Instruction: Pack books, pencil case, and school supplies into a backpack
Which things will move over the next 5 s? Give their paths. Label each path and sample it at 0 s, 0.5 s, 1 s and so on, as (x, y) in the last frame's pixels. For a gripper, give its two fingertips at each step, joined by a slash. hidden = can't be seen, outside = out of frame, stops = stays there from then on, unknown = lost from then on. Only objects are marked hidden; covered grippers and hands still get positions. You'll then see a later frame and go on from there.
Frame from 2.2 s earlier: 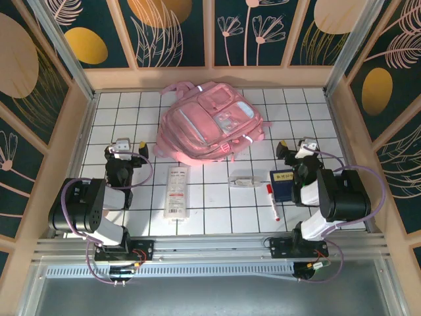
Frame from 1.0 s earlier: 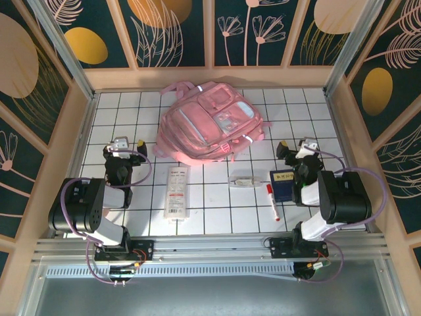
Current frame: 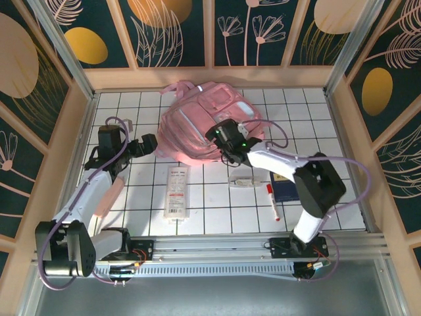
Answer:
pink backpack: (209, 123) (209, 123) (213, 121) (217, 122) (213, 126) (208, 128) (204, 131) stops
robot's left gripper: (134, 144)/(153, 138) (137, 137)/(156, 130) (142, 138)/(160, 131) (162, 134)/(179, 127) (175, 144)/(180, 140) (179, 149)/(179, 149) (183, 140)/(192, 141) (208, 152)/(212, 163) (222, 167)/(223, 175) (214, 178)/(214, 178) (207, 179)/(208, 185)
robot's right gripper: (210, 134)/(226, 148) (198, 153)/(204, 164) (207, 148)/(207, 149) (237, 148)/(238, 148) (237, 146)/(237, 146) (237, 143)/(239, 143) (253, 127)/(262, 129) (253, 127)/(263, 130) (253, 126)/(263, 127) (250, 130)/(256, 121) (251, 135)/(254, 123)

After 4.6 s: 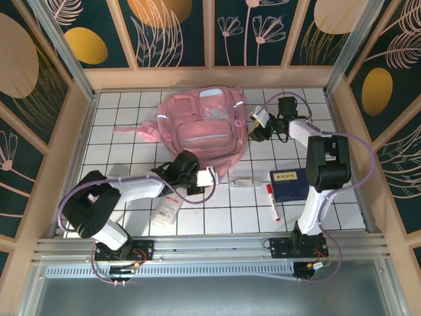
robot's left gripper: (210, 181)/(210, 181) (207, 175)/(209, 186) (215, 167)/(217, 177) (211, 168)/(213, 175) (209, 168)/(211, 176) (210, 171)/(210, 171) (209, 171)/(209, 171) (209, 170)/(209, 171) (208, 168)/(208, 169) (207, 167)/(207, 167) (210, 164)/(210, 165)
robot's right gripper: (249, 131)/(253, 121) (250, 130)/(253, 118) (248, 127)/(250, 117) (246, 126)/(247, 121) (246, 126)/(246, 124) (250, 127)/(250, 127) (251, 126)/(254, 115) (244, 127)/(246, 120) (247, 124)/(247, 124) (248, 130)/(248, 130) (247, 140)/(247, 140)

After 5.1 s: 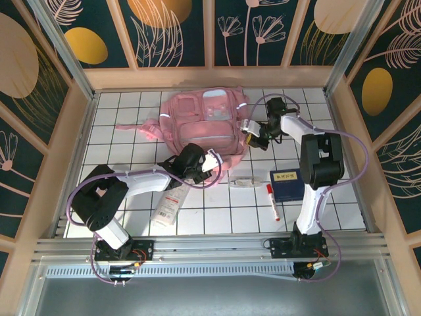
pink backpack: (205, 130) (209, 132) (212, 132) (213, 132) (213, 136) (213, 136) (216, 134) (217, 133) (218, 132) (219, 132) (210, 125)
robot's left gripper: (210, 164)/(210, 164) (213, 162)/(213, 162) (211, 163)/(211, 163) (210, 156)/(214, 161) (216, 140)/(224, 152) (208, 143)/(210, 158) (210, 142)/(210, 142) (215, 127)/(215, 128) (215, 128)/(215, 128) (215, 130)/(215, 130) (211, 117)/(211, 117)
robot's right gripper: (247, 142)/(247, 142) (247, 150)/(247, 150) (243, 153)/(243, 153) (240, 144)/(240, 143) (241, 154)/(241, 153) (242, 154)/(242, 154) (242, 154)/(242, 154) (236, 154)/(236, 154) (216, 157)/(216, 157) (202, 162)/(202, 162) (219, 148)/(219, 148)

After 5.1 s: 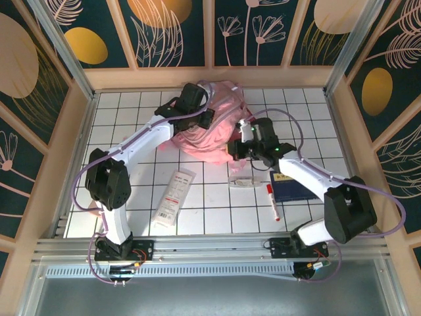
pink backpack: (207, 123) (192, 128) (196, 125) (200, 122) (209, 119) (213, 118) (216, 117) (212, 120) (211, 127) (206, 127) (205, 127)
robot's left gripper: (209, 114)/(209, 114) (202, 116)/(202, 116) (197, 107)/(197, 107) (198, 100)/(199, 100) (208, 91)/(208, 90) (211, 90)/(211, 90) (219, 89)/(219, 88) (215, 92)/(215, 92) (209, 101)/(209, 102) (204, 120)/(205, 124) (195, 110)/(205, 130)
robot's right gripper: (227, 145)/(227, 145) (226, 143)/(226, 143) (209, 151)/(209, 151) (199, 149)/(199, 149) (197, 152)/(197, 152) (185, 159)/(188, 156) (201, 169)/(210, 162) (244, 127)/(257, 129) (237, 130)/(247, 135) (239, 143)/(251, 151) (246, 143)/(262, 152)

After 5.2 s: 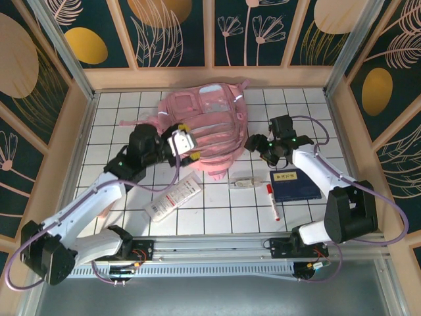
dark blue notebook: (295, 184) (295, 184) (295, 184) (295, 184) (295, 184) (294, 182) (290, 174) (287, 170) stops
robot's left gripper: (190, 130)/(199, 150) (192, 152)/(203, 169) (213, 148)/(229, 154) (221, 155)/(238, 160) (241, 144)/(257, 153) (264, 149)/(277, 159) (273, 145)/(285, 153) (272, 144)/(285, 151) (270, 154)/(281, 161) (271, 156)/(278, 161) (272, 158)/(276, 161)
robot's right gripper: (246, 146)/(259, 154) (292, 155)/(306, 172) (303, 180)/(308, 202) (286, 168)/(288, 184) (309, 166)/(309, 187) (301, 180)/(304, 197) (296, 173)/(299, 180) (298, 165)/(302, 174) (300, 168)/(304, 178) (297, 172)/(301, 181) (295, 172)/(298, 179)

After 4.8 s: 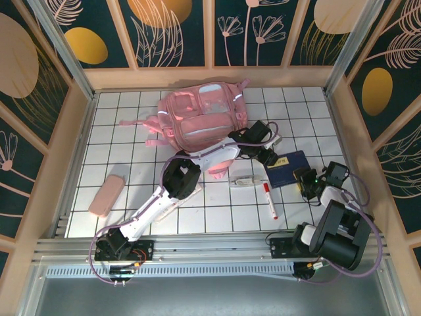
dark blue notebook: (287, 169) (288, 169) (285, 168) (279, 165) (275, 162) (272, 160) (270, 157) (270, 157) (269, 157) (268, 155) (266, 154)
robot's left gripper: (272, 158)/(277, 161) (272, 159)/(274, 160) (270, 160)/(271, 161) (260, 161)/(261, 162) (256, 161)/(260, 162) (256, 161)/(259, 161) (255, 160)/(256, 160) stops
robot's right gripper: (295, 172)/(298, 180) (295, 172)/(298, 179) (293, 171)/(296, 178) (285, 164)/(290, 170) (283, 162)/(287, 167) (282, 159)/(286, 164) (281, 153)/(285, 157) (280, 156)/(284, 161) (281, 156)/(284, 159) (281, 157)/(283, 160) (279, 152)/(281, 155)

